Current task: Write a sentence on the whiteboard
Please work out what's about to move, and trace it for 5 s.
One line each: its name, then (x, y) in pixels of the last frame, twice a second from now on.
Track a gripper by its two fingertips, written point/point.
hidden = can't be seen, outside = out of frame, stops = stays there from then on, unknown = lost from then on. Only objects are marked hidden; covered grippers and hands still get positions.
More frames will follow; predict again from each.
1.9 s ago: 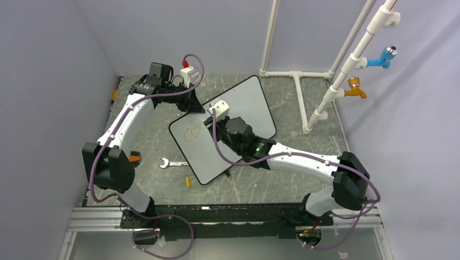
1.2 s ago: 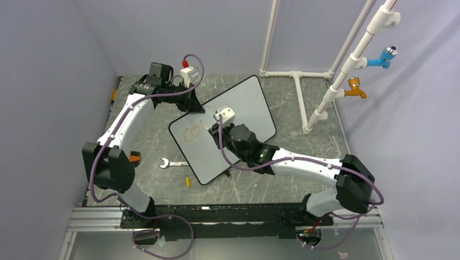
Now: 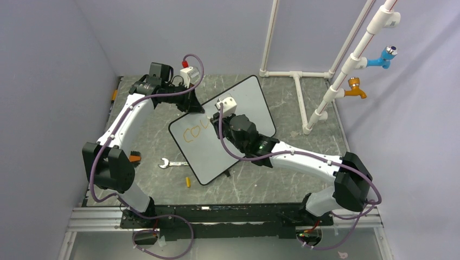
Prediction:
white marker with orange ink: (216, 122) (221, 128) (225, 124) (222, 116) (224, 120) (227, 124) (227, 123) (226, 119) (228, 114) (240, 109) (251, 111)
robot's right gripper: (211, 119)/(213, 118) (217, 125)/(218, 124) (221, 120)/(223, 119) (218, 112)/(220, 111) (219, 115)/(221, 114) (222, 122)/(224, 121) (223, 122)/(224, 121) (222, 116)/(224, 115) (223, 111)/(225, 110) (234, 107)/(236, 106) (248, 109)/(250, 108)

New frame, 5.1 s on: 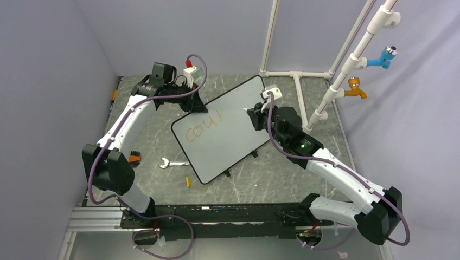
white marker with orange ink: (254, 112) (255, 118) (245, 116) (242, 115) (239, 114) (237, 114) (237, 114) (236, 108) (239, 109) (244, 112) (246, 109)
robot's right gripper: (248, 110)/(250, 109) (250, 115)/(252, 115) (240, 114)/(242, 113) (235, 107)/(237, 106) (232, 107)/(234, 106) (231, 113)/(233, 112) (233, 112)/(235, 111) (232, 105)/(234, 104) (234, 110)/(235, 109) (239, 110)/(241, 109) (242, 107)/(243, 106)

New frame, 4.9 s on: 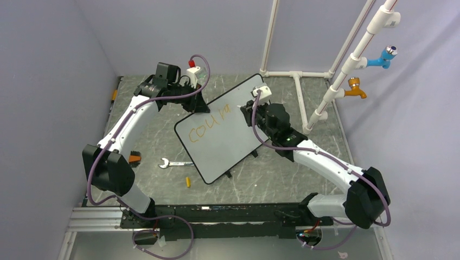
robot's right gripper: (242, 107)/(244, 106) (239, 103)/(241, 102) (235, 104)/(237, 103) (237, 109)/(239, 109) (239, 104)/(241, 103) (238, 102)/(240, 101) (240, 113)/(242, 112) (236, 116)/(238, 115) (247, 102)/(249, 101) (245, 105)/(246, 104) (244, 105)/(246, 104)

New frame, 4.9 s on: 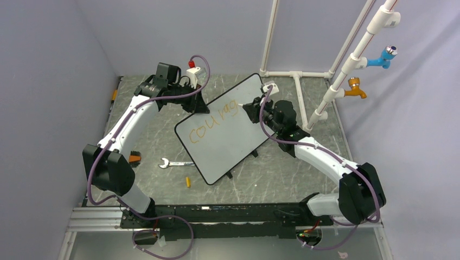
white marker with orange ink: (249, 107) (249, 101) (248, 100) (248, 103) (250, 105) (256, 101) (269, 102) (263, 116) (261, 117) (261, 101) (264, 92)
robot's right gripper: (244, 105)/(246, 105) (244, 99)/(246, 99) (243, 99)/(245, 99) (243, 103)/(244, 102) (246, 106)/(248, 105) (252, 98)/(254, 97) (265, 100)/(267, 100) (258, 115)/(259, 114) (258, 115)/(260, 115) (256, 97)/(258, 97) (259, 90)/(260, 90)

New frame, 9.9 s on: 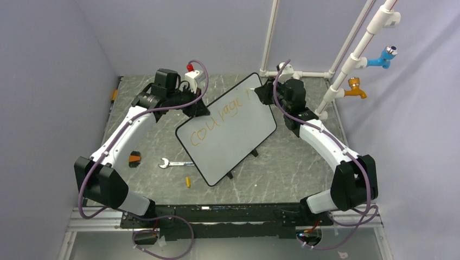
white marker with orange ink: (260, 91) (261, 95) (260, 96) (259, 89) (260, 89) (262, 95) (269, 94) (256, 115) (241, 138) (232, 152) (224, 159)
robot's right gripper: (256, 89)/(258, 89) (256, 99)/(258, 98) (256, 96)/(257, 95) (255, 88)/(256, 88) (255, 88)/(257, 88) (257, 94)/(259, 94) (265, 93)/(266, 93) (260, 111)/(262, 110) (236, 136)/(238, 135) (227, 151)/(228, 150) (219, 158)/(220, 156)

